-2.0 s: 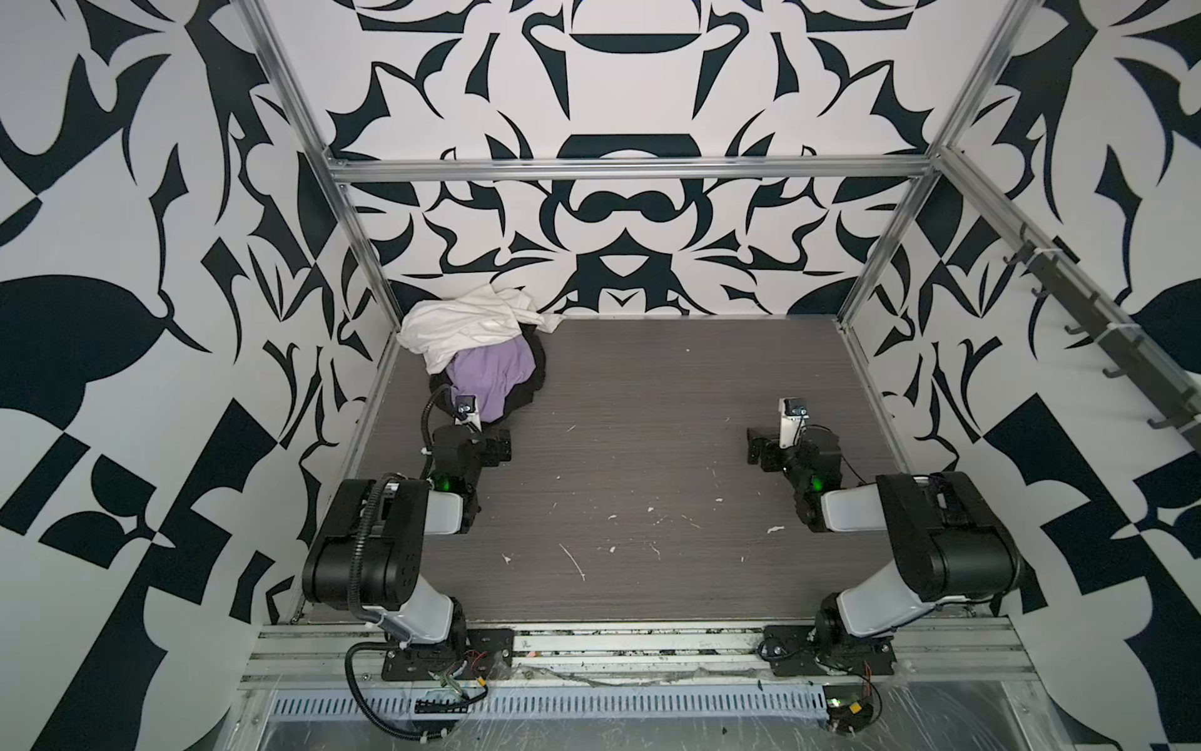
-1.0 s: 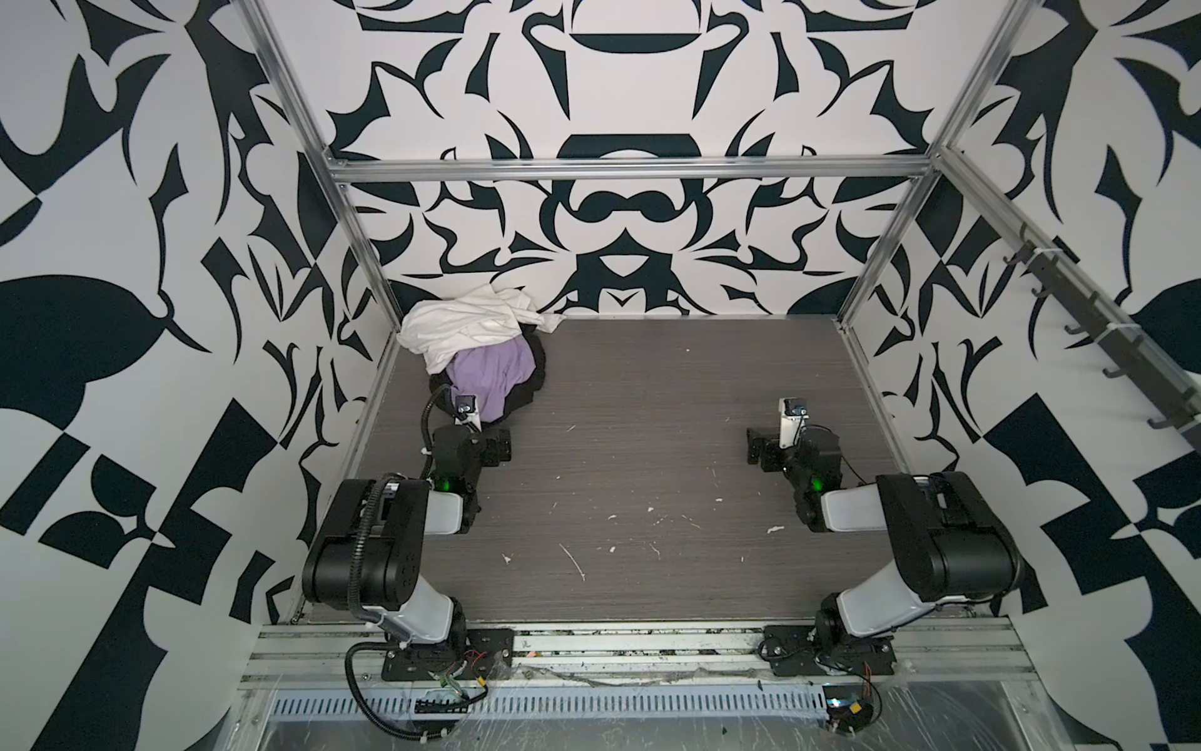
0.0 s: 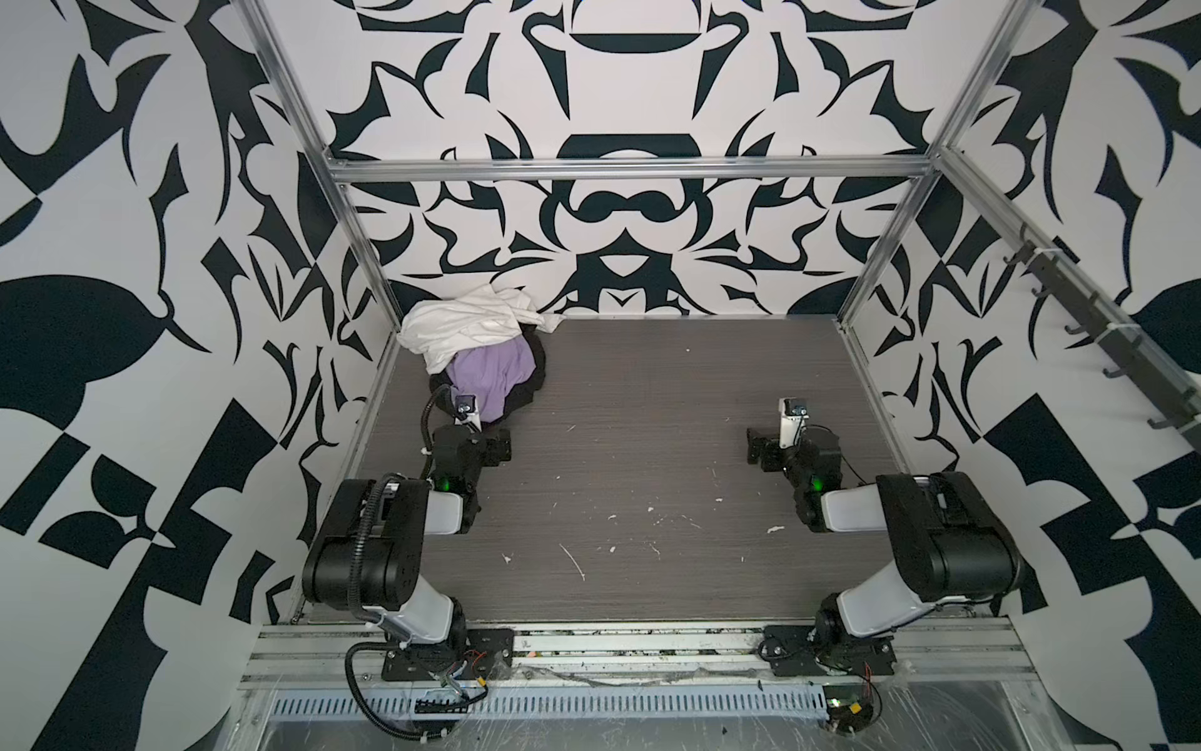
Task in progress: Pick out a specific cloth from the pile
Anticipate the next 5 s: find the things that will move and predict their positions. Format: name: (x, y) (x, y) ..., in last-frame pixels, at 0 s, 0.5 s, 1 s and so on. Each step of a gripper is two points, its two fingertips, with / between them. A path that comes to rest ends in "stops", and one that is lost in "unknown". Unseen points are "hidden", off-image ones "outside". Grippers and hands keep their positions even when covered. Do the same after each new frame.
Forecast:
robot's left gripper: (456, 424)/(502, 423) (456, 423)/(502, 422) (456, 423)/(502, 422) (450, 408)/(498, 407) (448, 386)/(495, 380) (467, 382)/(508, 373) (461, 395)/(491, 379) (461, 392)/(487, 377) (456, 395)/(481, 382) (459, 397)/(474, 389) (465, 391)/(468, 389)
robot's right gripper: (749, 431)/(793, 429) (749, 432)/(794, 429) (754, 431)/(800, 431) (753, 423)/(803, 422) (708, 403)/(750, 396) (659, 428)/(693, 415) (588, 443)/(614, 421) (559, 474)/(580, 439) stops

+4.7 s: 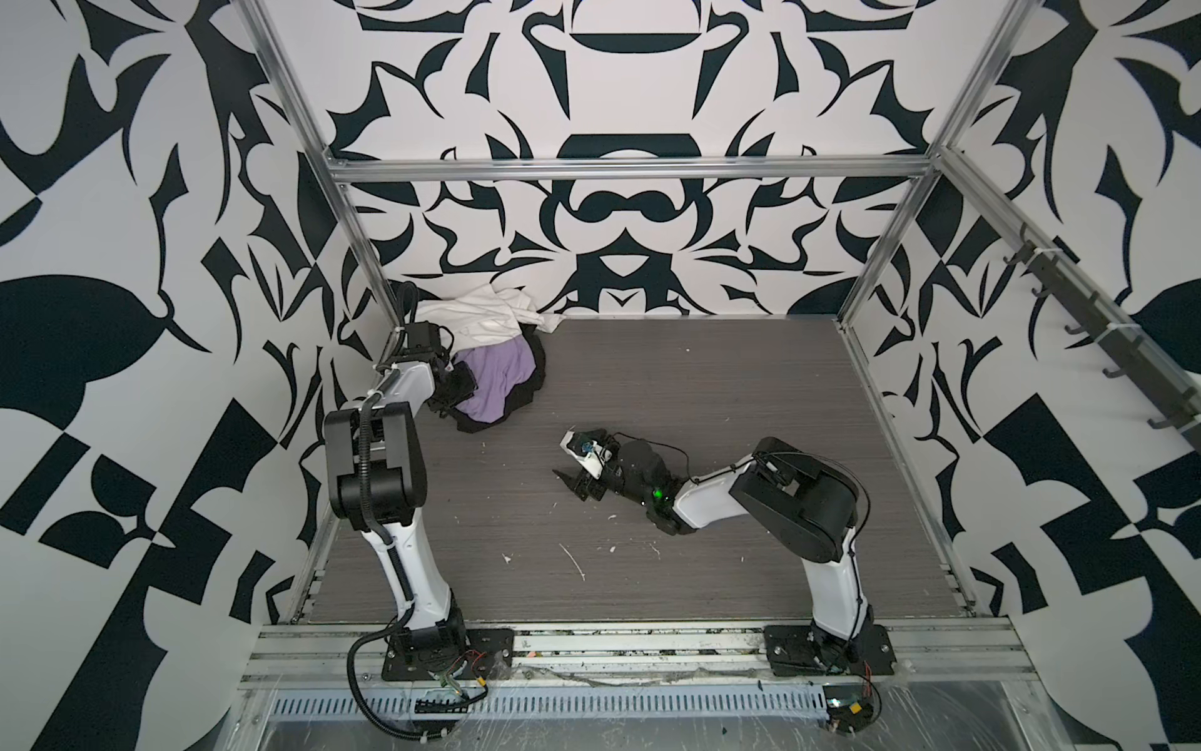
purple cloth: (490, 374) (489, 369) (488, 365) (488, 360) (487, 357) (486, 354) (486, 353) stops
robot's left gripper: (463, 395)/(471, 390) (465, 387)/(467, 386) (463, 364)/(465, 363) (461, 342)/(463, 340) (460, 331)/(462, 329) (460, 324)/(462, 322) (458, 317)/(460, 316) (470, 315)/(472, 314) (469, 305)/(472, 304) (471, 304)/(474, 303) (477, 293)/(480, 292)
robot's right gripper: (555, 471)/(576, 436) (556, 472)/(577, 437) (556, 471)/(577, 436) (542, 453)/(563, 417) (533, 442)/(556, 403) (533, 441)/(556, 403) (531, 438)/(554, 399) (531, 438)/(554, 399) (530, 438)/(554, 400) (527, 435)/(551, 396) (522, 432)/(546, 391)

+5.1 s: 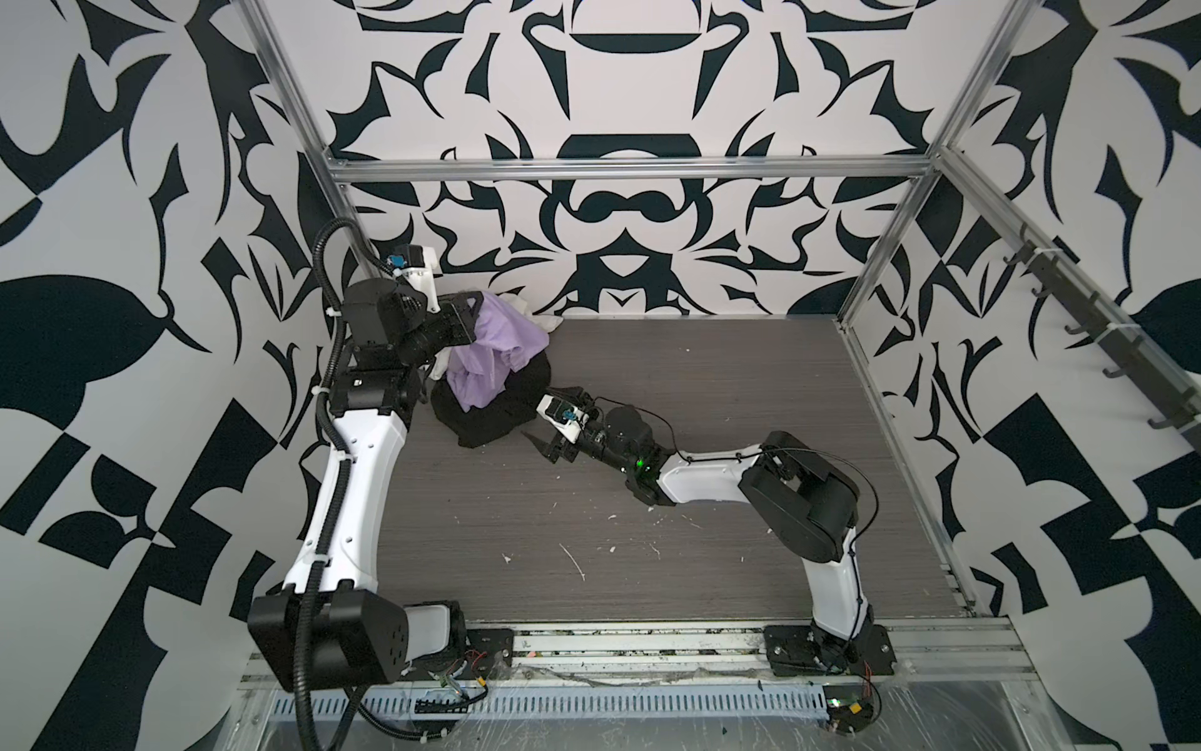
purple cloth: (493, 347) (497, 349) (493, 351) (490, 352) (488, 352) (489, 350) (493, 347) (501, 332) (522, 307) (555, 309) (617, 339)
robot's left gripper: (480, 296)/(482, 295) (484, 300)/(486, 300) (488, 303)/(490, 303) (490, 304)/(492, 303) (493, 304)/(495, 304) (486, 292)/(489, 292) (478, 267)/(481, 267) (482, 245)/(484, 246) (505, 218)/(508, 219) (554, 211)/(557, 211) (624, 237)/(626, 239)
robot's right gripper: (523, 430)/(547, 389) (517, 401)/(545, 360) (496, 382)/(526, 344) (489, 367)/(510, 343) (500, 350)/(502, 349) (500, 342)/(502, 341) (498, 323)/(499, 322) (497, 303)/(499, 301) (509, 268)/(511, 267) (535, 258)/(538, 256) (611, 303)/(613, 301)

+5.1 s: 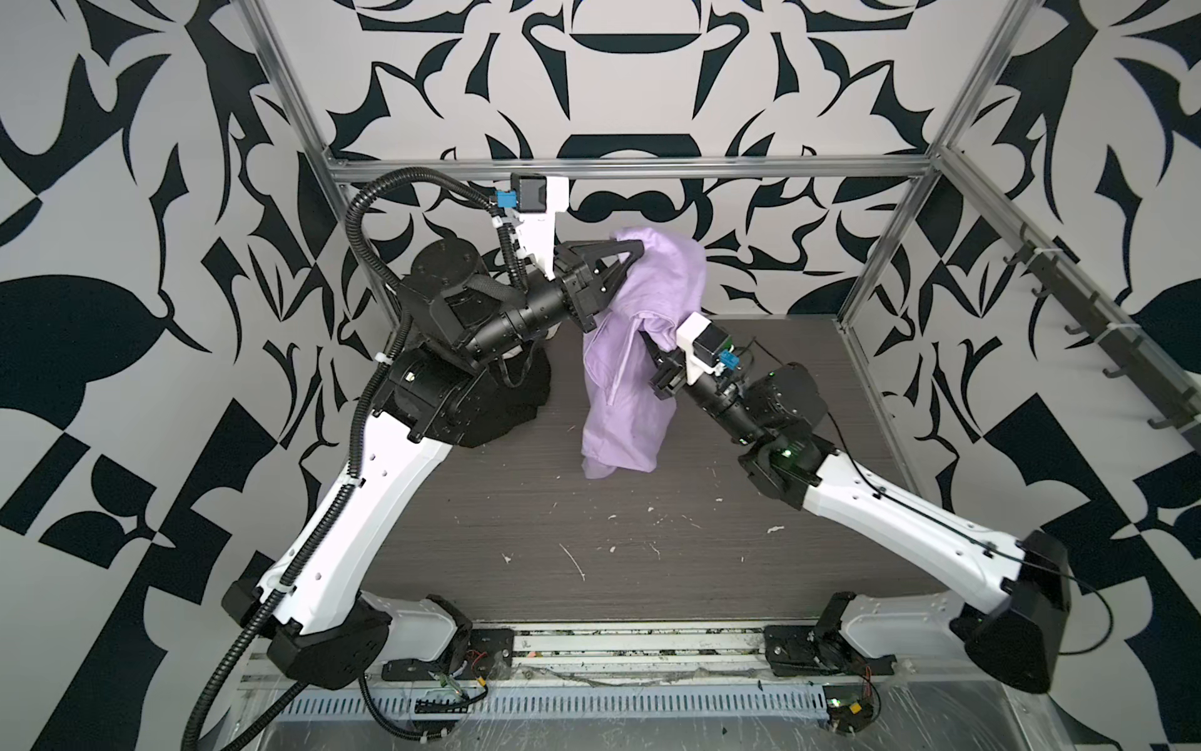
purple cloth: (636, 349) (639, 382) (639, 407) (633, 409) (631, 418) (629, 428) (631, 436) (634, 441) (636, 452) (638, 471) (641, 483)
robot's left gripper: (641, 246)/(643, 247) (676, 298)/(679, 299) (651, 305)/(654, 306) (628, 306)/(630, 306) (628, 319)/(630, 319) (640, 333)/(642, 333) (637, 358)/(640, 358) (637, 366)/(639, 366) (641, 390)/(644, 390) (645, 429)/(647, 430) (645, 458)/(648, 459)
robot's right gripper: (631, 312)/(633, 310) (663, 368)/(665, 365) (646, 375)/(649, 373) (645, 373)/(647, 372) (646, 394)/(648, 393) (645, 422)/(647, 420) (646, 447)/(657, 438) (663, 475)/(690, 448) (663, 494)/(682, 462) (668, 482)/(687, 453) (676, 473)/(699, 448)

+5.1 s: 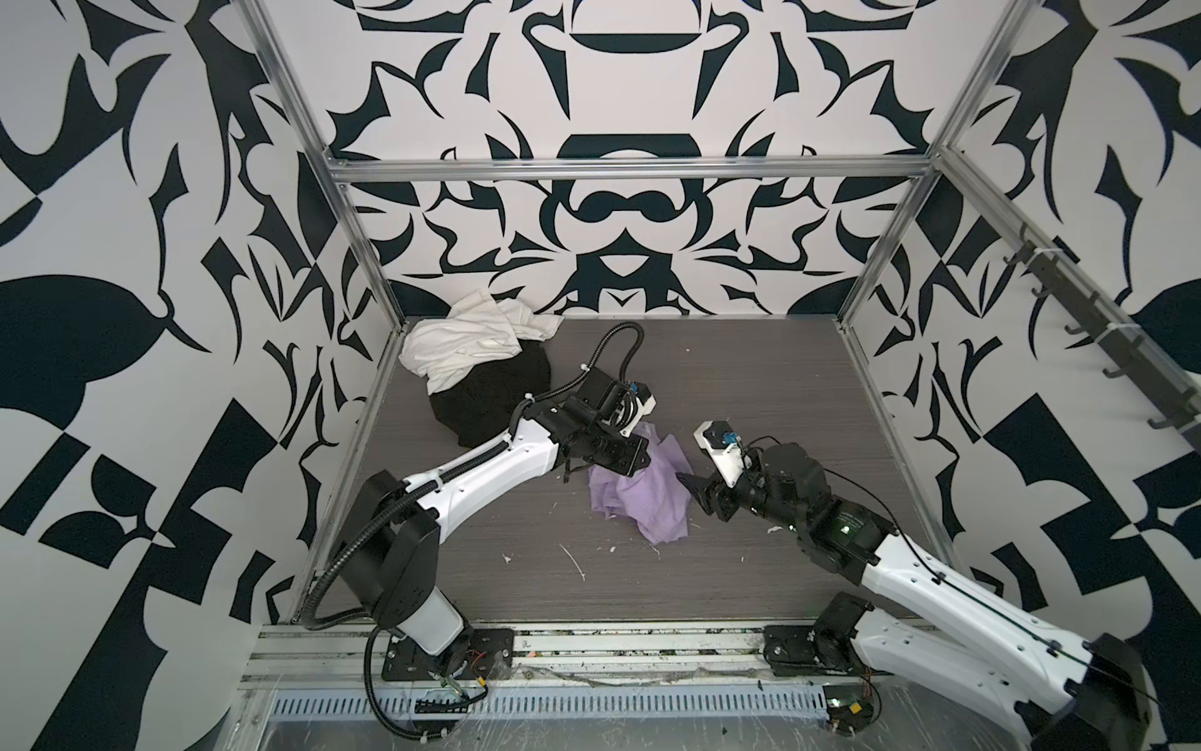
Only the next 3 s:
robot's left gripper: (646, 462)/(648, 463) (640, 477)/(642, 478) (622, 485)/(624, 486) (611, 478)/(631, 485) (608, 467)/(632, 476) (559, 437)/(600, 444) (473, 441)/(518, 444)
robot's right gripper: (677, 475)/(700, 450) (672, 473)/(695, 450) (666, 477)/(687, 455) (665, 474)/(686, 454) (672, 464)/(695, 444) (724, 426)/(761, 416) (759, 451)/(806, 446)

